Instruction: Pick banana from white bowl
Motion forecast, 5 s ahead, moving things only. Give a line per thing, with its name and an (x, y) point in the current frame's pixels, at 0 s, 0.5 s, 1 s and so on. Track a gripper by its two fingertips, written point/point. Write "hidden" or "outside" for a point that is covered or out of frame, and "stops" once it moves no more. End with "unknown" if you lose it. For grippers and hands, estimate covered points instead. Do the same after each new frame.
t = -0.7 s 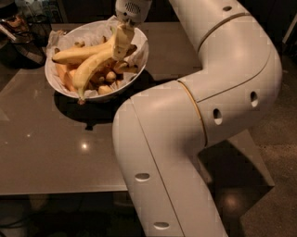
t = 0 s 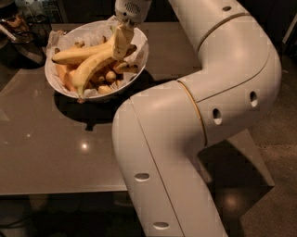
yellow banana: (97, 66) (94, 65) (94, 60) (92, 54) (91, 50) (91, 49) (92, 46) (94, 41) (91, 38) (83, 36) (80, 35)
robot gripper: (116, 61)/(117, 49) (116, 61)/(117, 49) (111, 52)/(112, 41) (105, 44)/(106, 34) (102, 39)/(103, 29) (100, 35)/(101, 25) (94, 26)/(96, 17) (92, 19)/(94, 10) (86, 16)/(89, 7) (77, 12)/(80, 3) (73, 10)/(77, 1)

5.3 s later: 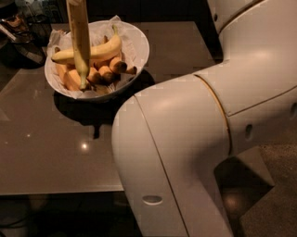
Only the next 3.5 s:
yellow banana: (80, 31) (77, 30) (76, 30) (82, 39) (96, 52) (90, 55) (90, 68) (92, 81)
robot gripper: (73, 5)/(77, 0) outside outside (80, 14)/(84, 6) (87, 25)/(91, 16) (85, 28)/(89, 18) (85, 38)/(90, 28) (86, 49)/(90, 37)

